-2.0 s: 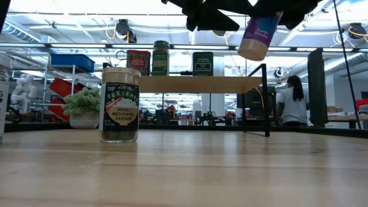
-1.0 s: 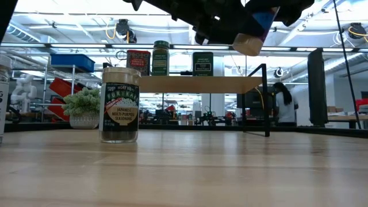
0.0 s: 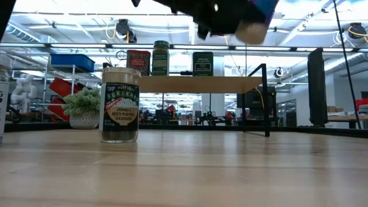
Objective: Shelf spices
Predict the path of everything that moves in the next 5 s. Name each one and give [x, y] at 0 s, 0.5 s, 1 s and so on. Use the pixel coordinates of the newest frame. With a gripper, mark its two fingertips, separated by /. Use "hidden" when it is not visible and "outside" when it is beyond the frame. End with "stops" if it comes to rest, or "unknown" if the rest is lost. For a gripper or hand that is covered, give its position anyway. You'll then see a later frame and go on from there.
robot's left gripper: [255, 29]/[264, 18] outside outside outside outside outside outside outside outside outside outside

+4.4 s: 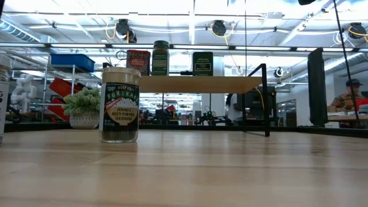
robot's right gripper: outside outside outside outside/[262, 1] outside/[262, 1] outside/[262, 2] outside/[262, 2] outside/[262, 4] stops

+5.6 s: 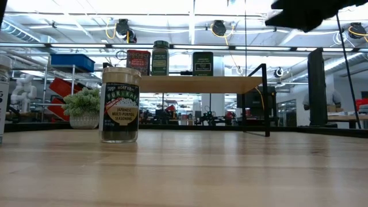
purple-labeled garlic powder bottle: hidden hidden [199, 1] [193, 9] [187, 24] [183, 36] [182, 44] [182, 51] [182, 53] [184, 59] [183, 60]
robot's left gripper: outside outside outside outside [188, 13]/[191, 6] [184, 28]/[186, 23] [186, 30]/[188, 24] [186, 43]/[188, 38] [185, 44]/[187, 39] [187, 47]/[189, 42] [187, 52]/[189, 47]
robot's right gripper: [271, 8]/[265, 22] [268, 29]/[264, 40] [267, 31]/[261, 42] [267, 31]/[262, 42] [269, 37]/[263, 47] [269, 38]/[264, 48] [270, 39]/[264, 48] stops

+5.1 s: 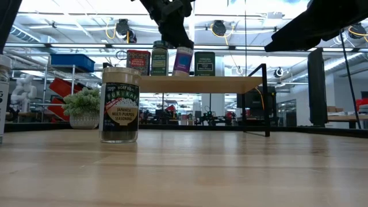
robot's left gripper: [186, 52]/[188, 47] [183, 53]/[186, 47] [180, 35]/[183, 27] outside outside [91, 12]/outside [100, 33]/[96, 19] [83, 52]/[73, 37] [35, 52]/[11, 34] [2, 56]/outside [0, 63]/outside
robot's right gripper: [272, 40]/[265, 50] [272, 40]/[265, 50] [272, 42]/[265, 51] [273, 43]/[266, 52] [273, 43]/[266, 52] [273, 43]/[266, 52] [273, 43]/[266, 52] [274, 45]/[267, 54] [276, 52]/[269, 59] stops

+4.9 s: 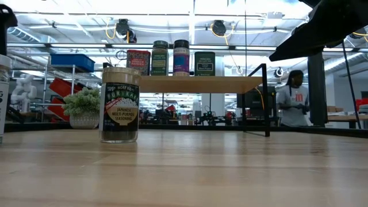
white-labeled bagel seasoning jar: [1, 99] [2, 99] [3, 99] [3, 66] [20, 35] [95, 22] [149, 24] [163, 29] [171, 27] [175, 39] [176, 43]
robot's left gripper: [1, 60]/outside outside outside outside [33, 11]/outside [105, 13]/outside [156, 15]/[151, 5] [164, 16]/[159, 6] [169, 13]/[164, 1] [174, 29]/[171, 22] [176, 29]/[172, 22]
robot's right gripper: [276, 52]/[270, 59] [276, 53]/[270, 60] [276, 53]/[270, 60] [276, 53]/[270, 60] [268, 26]/[261, 40] outside outside [169, 22]/[174, 37] [167, 16]/[168, 35] [169, 22]/[169, 35] [172, 25]/[171, 38]

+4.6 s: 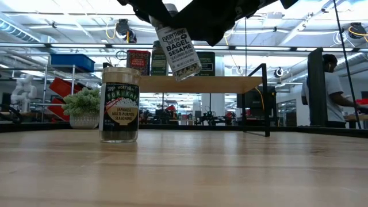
white-labeled bagel seasoning jar: [176, 43] [176, 43] [176, 43] [176, 44] [188, 24] [199, 0] hidden hidden hidden [185, 0] [182, 0]
robot's left gripper: [175, 32]/[171, 24] [176, 29]/[171, 22] [176, 29]/[172, 21] [178, 24]/[174, 13] outside outside outside outside outside [188, 2]/outside [184, 11]/outside
robot's right gripper: [170, 26]/[170, 36] [173, 25]/[172, 39] [168, 38]/[169, 46] [168, 38]/[168, 45] [179, 19]/[177, 28] outside outside outside outside outside outside

